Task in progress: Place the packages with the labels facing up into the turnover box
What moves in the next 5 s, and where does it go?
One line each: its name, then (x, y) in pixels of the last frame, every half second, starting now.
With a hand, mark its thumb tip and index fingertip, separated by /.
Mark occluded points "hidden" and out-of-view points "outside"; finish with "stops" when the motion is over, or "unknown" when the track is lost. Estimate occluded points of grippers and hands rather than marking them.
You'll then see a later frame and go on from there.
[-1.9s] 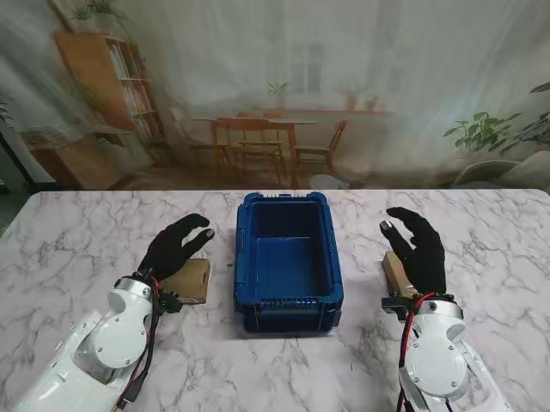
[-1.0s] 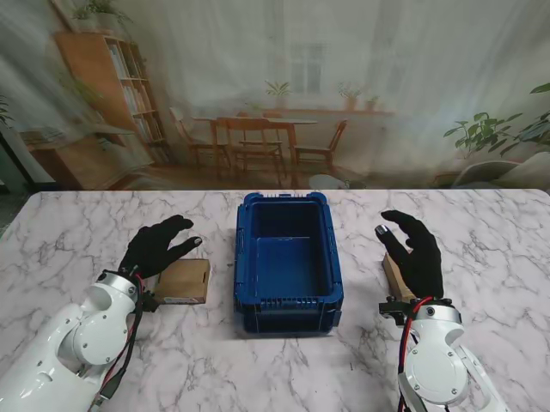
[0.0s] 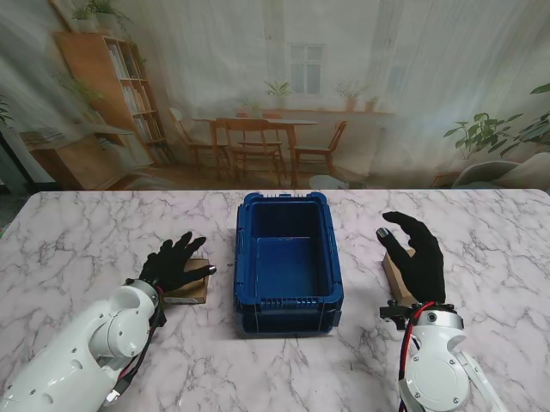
small cardboard package with label: (182, 282) (182, 282) (183, 282) (182, 282) (180, 282) (177, 283) (174, 284) (172, 278) (169, 267) (176, 236) (199, 200)
left robot hand: (214, 269)/(205, 239) (215, 278)/(206, 246) (212, 285)/(206, 249) (211, 287)/(203, 250) (208, 290)/(205, 251) (207, 293)/(203, 251) (204, 296)/(198, 257) (201, 287)/(194, 252) (197, 271)/(190, 239) (205, 236)/(194, 204) (229, 201)/(220, 166)
right robot hand: (380, 231)/(384, 215) (378, 232)/(383, 216) (377, 232)/(383, 216) (377, 231)/(382, 216) (378, 231)/(382, 216) (377, 231)/(382, 216) (377, 231)/(382, 216) (376, 232)/(382, 217) (376, 232)/(382, 217) (371, 232)/(376, 217) (364, 234)/(369, 217)

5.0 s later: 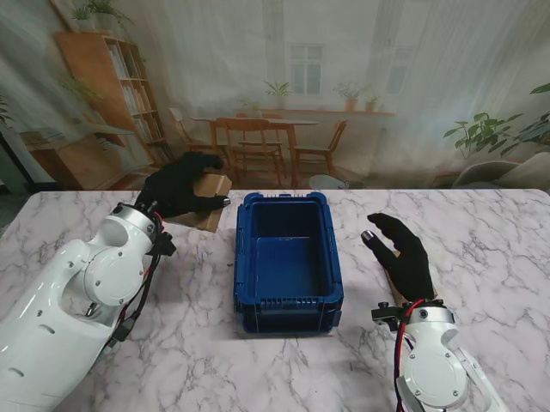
small cardboard package with label: (199, 200) (245, 176) (272, 179) (294, 170) (303, 169) (307, 176) (305, 184) (312, 189) (314, 193) (312, 196) (309, 198)
left robot hand: (229, 201)/(220, 166) (274, 177)/(267, 136) (302, 180)/(295, 139) (327, 171)/(317, 129) (337, 168)/(328, 128) (342, 177)/(333, 139) (339, 184)/(332, 146) (323, 188)/(318, 149) (314, 191)/(309, 156) (315, 194)/(304, 167) (315, 197)/(302, 174)
right robot hand: (364, 234)/(369, 217) (345, 244)/(355, 214) (313, 242)/(332, 200) (306, 221)/(335, 175) (292, 211)/(333, 174) (292, 196)/(333, 180) (297, 198)/(333, 183) (306, 204)/(338, 182) (311, 209)/(339, 182) (312, 214)/(335, 184) (313, 218)/(331, 186)

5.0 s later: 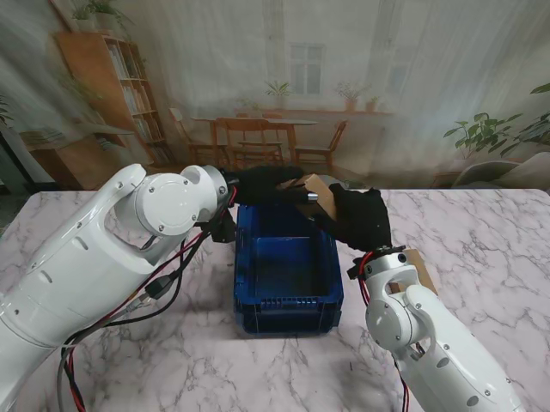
small cardboard package with label: (309, 198) (308, 200) (307, 201) (305, 207) (304, 211) (308, 211) (307, 215) (305, 220) stops
left robot hand: (315, 197)/(302, 174) (307, 195)/(300, 173) (294, 210)/(311, 173) (296, 213)/(316, 185) (297, 216)/(313, 189) (297, 214)/(313, 188) (291, 220)/(306, 194) (287, 225)/(301, 198) (288, 228)/(303, 201) (290, 229)/(305, 201) (293, 229)/(307, 201)
right robot hand: (313, 218)/(331, 186) (309, 219)/(329, 188) (308, 221)/(327, 189) (305, 226)/(324, 194) (304, 228)/(322, 196) (306, 228)/(323, 196) (317, 236)/(335, 191) (330, 237)/(336, 194) (328, 234)/(324, 197) (323, 234)/(316, 198) (318, 234)/(313, 199)

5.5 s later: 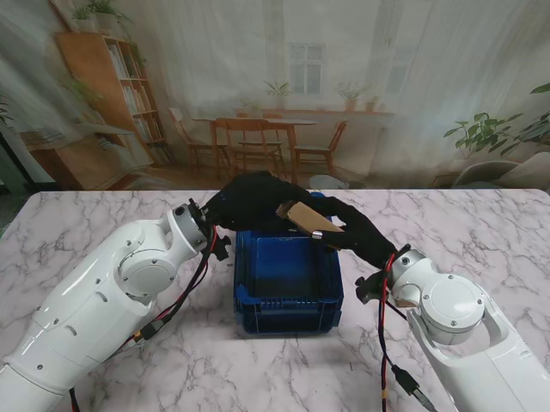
left robot hand: (295, 230)/(309, 200) (295, 231)/(309, 198) (296, 239)/(309, 185) (295, 240)/(316, 181) (290, 219)/(301, 171) (292, 211)/(297, 183) (289, 222)/(294, 191) (290, 226)/(296, 193) (289, 231)/(301, 192) (290, 235)/(300, 200) (293, 234)/(297, 205)
right robot hand: (314, 234)/(309, 200) (314, 235)/(311, 203) (314, 234)/(315, 206) (313, 231)/(320, 208) (314, 231)/(325, 209) (310, 238)/(324, 209) (308, 237)/(318, 213) (307, 236)/(314, 216) (307, 238)/(314, 220) (308, 240)/(314, 224) (307, 241)/(312, 225)

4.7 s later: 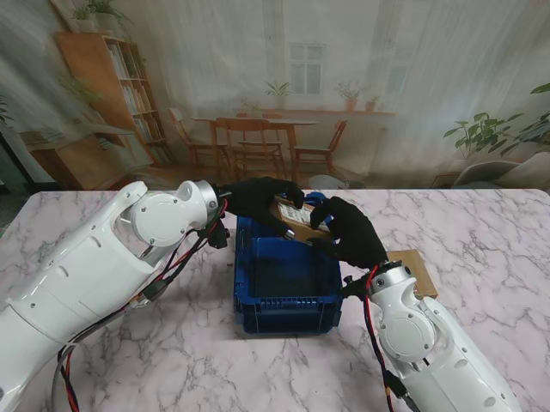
small cardboard package with label: (302, 221) (302, 221) (302, 219) (298, 224) (301, 224) (305, 227) (306, 231) (307, 233) (309, 232) (310, 229) (312, 226)
left robot hand: (292, 235)/(299, 205) (293, 233)/(296, 205) (293, 233)/(294, 203) (288, 238)/(289, 205) (291, 240)/(293, 205) (294, 244)/(296, 207) (297, 247)/(299, 211) (299, 248)/(303, 205) (300, 244)/(310, 186) (292, 225)/(301, 164) (277, 196)/(283, 140)
right robot hand: (308, 241)/(314, 226) (307, 241)/(311, 224) (310, 234)/(312, 203) (324, 237)/(331, 192) (327, 244)/(326, 194) (319, 247)/(309, 196) (310, 253)/(305, 195) (309, 261)/(306, 195) (310, 260)/(307, 191) (311, 258)/(308, 189) (314, 257)/(310, 189)

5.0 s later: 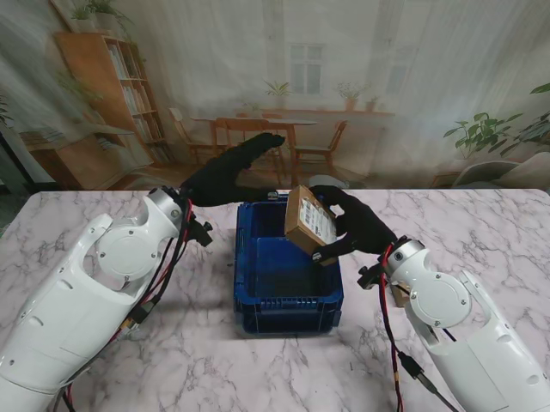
small cardboard package with label: (312, 226) (309, 218) (300, 213) (295, 212) (292, 213) (288, 215) (286, 226) (287, 244) (288, 256) stops
left robot hand: (277, 196)/(283, 140) (223, 183)/(224, 153) (201, 195)/(199, 177) (203, 214)/(200, 197) (206, 224)/(204, 207) (208, 227)/(205, 209) (210, 228)/(207, 211) stops
right robot hand: (314, 257)/(310, 189) (312, 251)/(306, 182) (305, 246)/(292, 179) (300, 241)/(283, 181) (295, 238)/(280, 183) (292, 240)/(276, 186) (289, 241)/(274, 188) (287, 240)/(273, 187) (287, 237)/(275, 185) (296, 229)/(292, 174) (302, 222)/(306, 165)

